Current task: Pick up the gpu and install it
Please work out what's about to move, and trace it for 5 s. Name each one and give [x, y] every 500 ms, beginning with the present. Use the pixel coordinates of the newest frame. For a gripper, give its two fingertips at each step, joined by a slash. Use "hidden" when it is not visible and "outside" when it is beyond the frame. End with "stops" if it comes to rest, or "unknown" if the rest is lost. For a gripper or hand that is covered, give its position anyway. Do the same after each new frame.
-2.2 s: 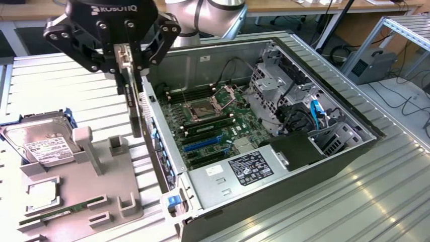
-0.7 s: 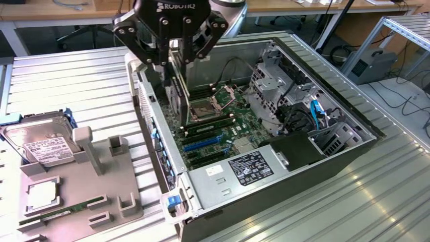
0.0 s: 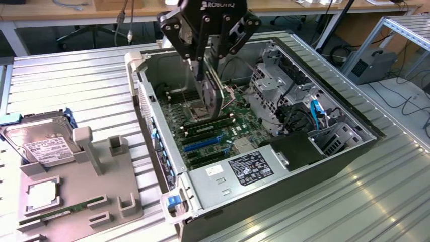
graphics card with black fan: [208, 85] [224, 82] [238, 78] [251, 75] [262, 71] [266, 70] [268, 69] [274, 67] [279, 65] [281, 64] [283, 63]
gripper: [208, 75]/[197, 77] [228, 72]/[218, 73] [240, 70]/[231, 71] [253, 67]/[244, 68] [267, 65]/[259, 66] [268, 65]/[259, 66] [273, 64]/[265, 65] [283, 62]/[275, 63] [285, 61]/[277, 62] stops

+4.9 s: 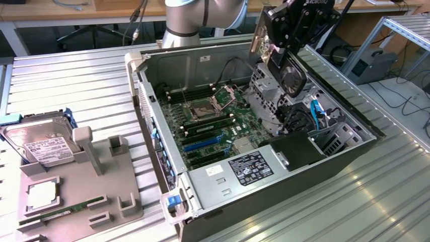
graphics card with black fan: [282, 63] [286, 62] [289, 61] [290, 59] [291, 58] [290, 56] stops
gripper: [287, 61]/[279, 62] [290, 61]/[282, 62] [296, 59]/[288, 60] [297, 58]/[289, 59] [296, 56]/[288, 57] [295, 52]/[288, 53] stops

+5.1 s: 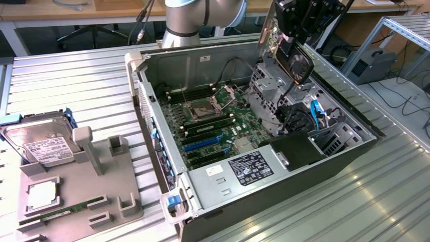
graphics card with black fan: [289, 54] [289, 52] [287, 52] [286, 51] [284, 51] [283, 50] [281, 50] stops
gripper: [295, 50]/[288, 51] [294, 49]/[287, 51] [293, 49]/[287, 51] [292, 49]/[288, 51] [292, 48]/[288, 52] [291, 48]/[288, 52] [290, 48]/[288, 52] stops

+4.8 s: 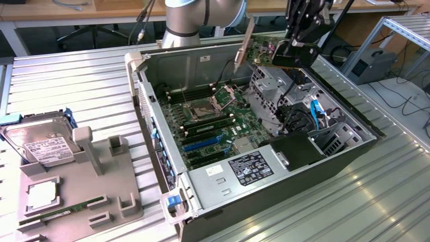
graphics card with black fan: [279, 51] [279, 51] [278, 52] [277, 54] [275, 57] [272, 60] [270, 62] [268, 65] [265, 69] [262, 71] [259, 72]
gripper: [286, 48]/[289, 53] [286, 48]/[290, 53] [285, 48]/[290, 53] [285, 48]/[290, 54] [284, 51]/[288, 56] [278, 55]/[283, 61] [278, 56]/[283, 61] [274, 60]/[279, 66] [270, 65]/[275, 71] [270, 65]/[274, 71] [266, 66]/[271, 72]

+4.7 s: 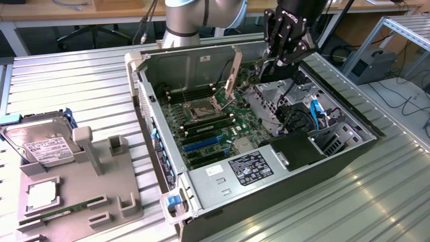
graphics card with black fan: [262, 71] [258, 73] [254, 75] [251, 77] [249, 79] [249, 79] [248, 80] stops
gripper: [269, 65]/[274, 71] [265, 66]/[269, 72] [259, 67]/[263, 73] [257, 70]/[261, 76] [255, 72]/[260, 78] [255, 72]/[260, 78] [255, 73]/[259, 79] stops

